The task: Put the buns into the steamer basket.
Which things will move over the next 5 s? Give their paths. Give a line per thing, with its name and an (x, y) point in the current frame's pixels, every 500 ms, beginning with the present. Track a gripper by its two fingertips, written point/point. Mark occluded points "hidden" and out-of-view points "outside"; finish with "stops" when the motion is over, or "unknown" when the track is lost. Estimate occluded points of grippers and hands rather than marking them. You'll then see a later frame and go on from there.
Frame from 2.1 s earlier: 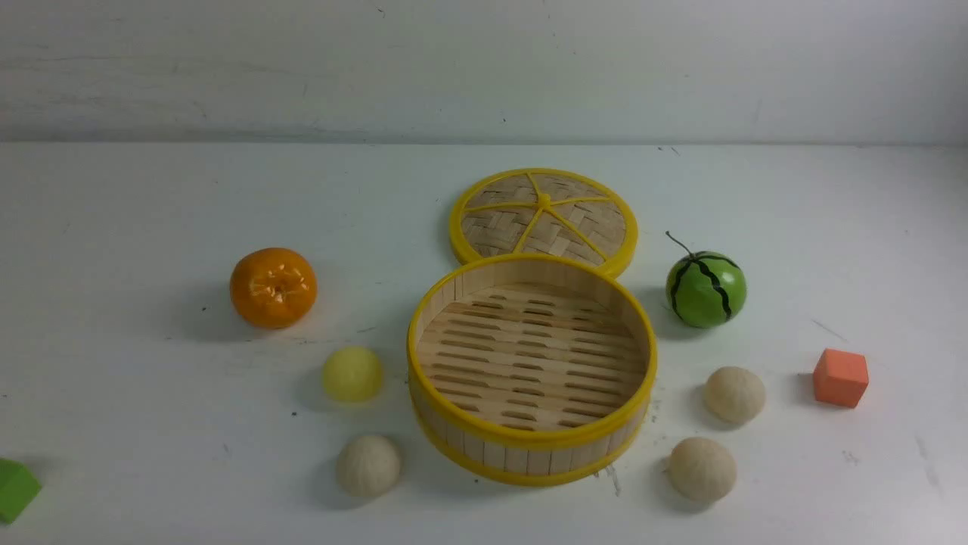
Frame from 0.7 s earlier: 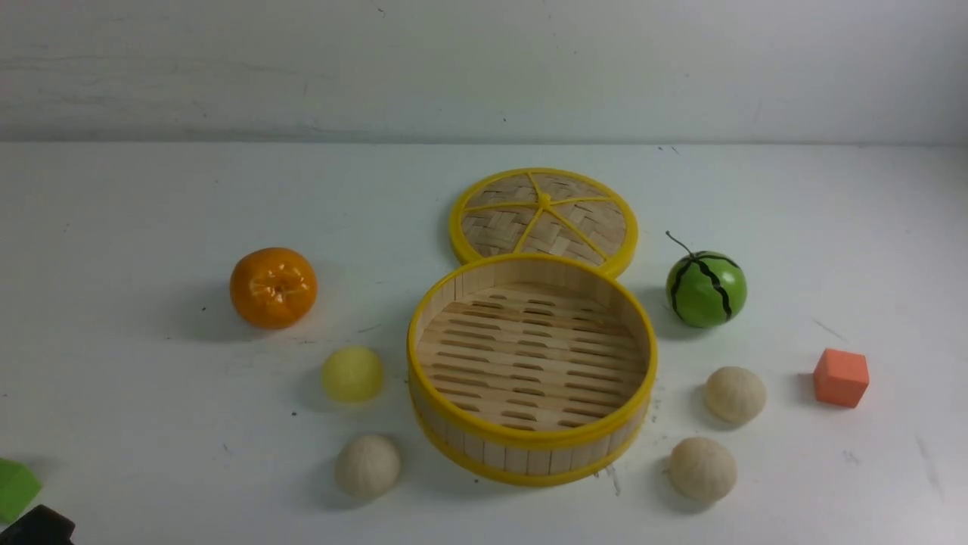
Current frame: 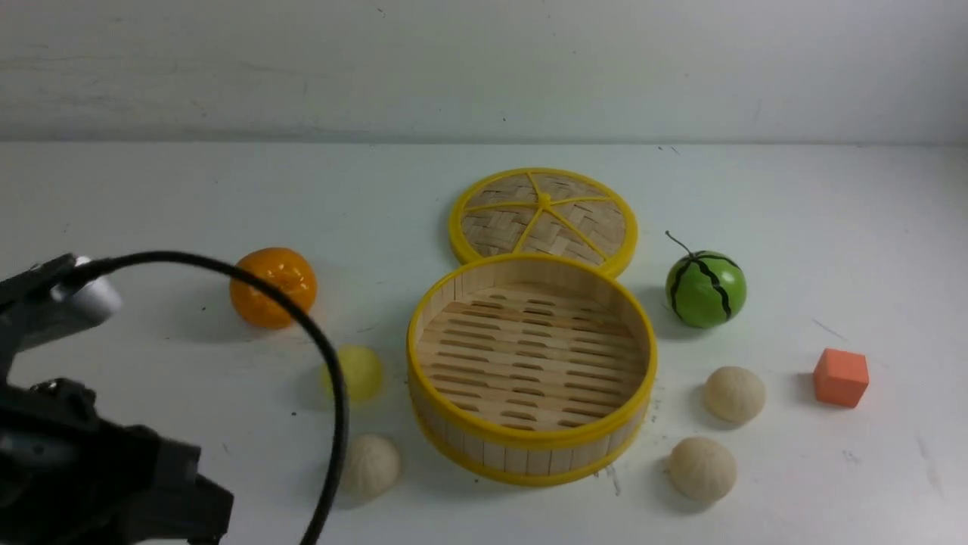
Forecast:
white bun: (368, 465) (368, 465) (368, 465) (368, 466) (366, 465) (356, 450) (476, 308) (485, 317) stops
robot's left gripper: (206, 487)/(206, 487) (373, 448)/(373, 448) (382, 423)/(414, 435) (373, 410)/(406, 422) (378, 419)/(409, 431) (380, 433)/(380, 433) (506, 259)/(506, 259) (501, 281)/(520, 290) (382, 212)/(409, 218) (356, 331)/(373, 335) (360, 326)/(389, 332)

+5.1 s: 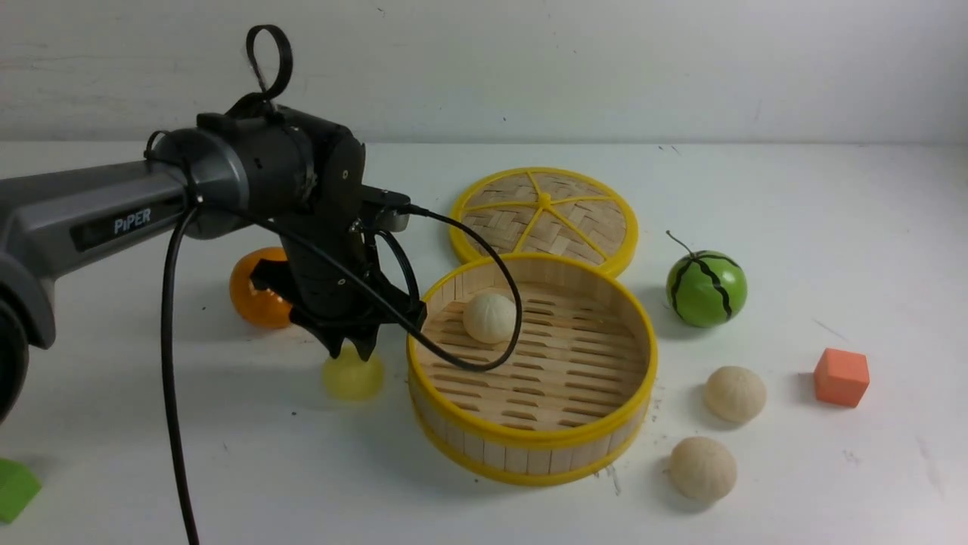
yellow bun: (352, 374) (351, 380) (352, 377) (352, 376) (351, 375) (398, 374) (479, 374) stops
robot's left gripper: (360, 326)/(388, 332) (357, 343)/(384, 349) (355, 334)/(385, 340) (356, 341)/(386, 348) (362, 349)/(378, 352) (365, 298)/(365, 298) (503, 339)/(504, 340) (484, 331)/(535, 349) (410, 284)/(410, 284) (145, 483)/(145, 483) outside
robot's right gripper: outside outside outside outside outside outside outside outside outside outside (943, 497)/outside

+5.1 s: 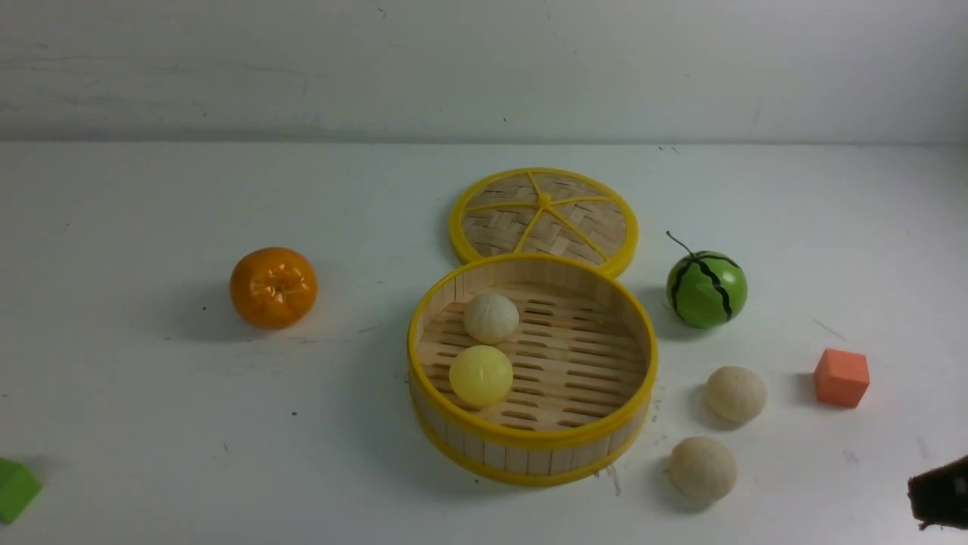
white bun: (702, 469) (702, 469) (702, 469) (702, 469) (709, 469) (651, 408) (592, 347) (569, 322) stops
robot's right gripper: (921, 497)/(958, 498) (715, 465)/(745, 458) (683, 445)/(712, 438) (686, 447)/(715, 443) (708, 452)/(710, 452) (617, 288)/(619, 288) (553, 304)/(588, 306) (740, 356)/(761, 353) (728, 383)/(754, 384) (721, 368)/(750, 368) (716, 384)/(743, 385)

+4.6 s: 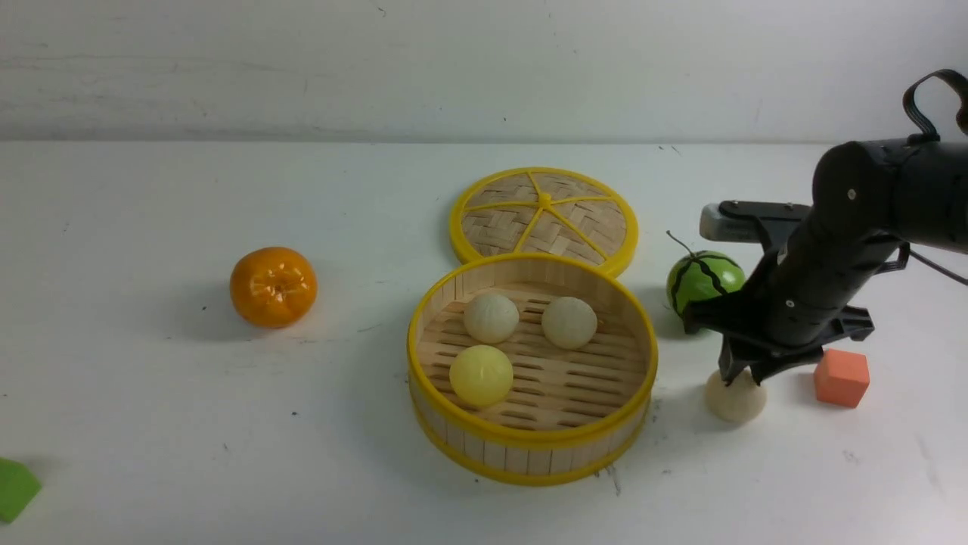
white bun: (734, 394) (734, 394) (669, 360) (596, 357) (567, 375) stops
robot's right gripper: (720, 371)/(749, 371) (717, 382)/(739, 382) (707, 338)/(709, 338) (572, 353)/(578, 352) (584, 337)/(644, 329) (864, 398)/(877, 397) outside outside stops

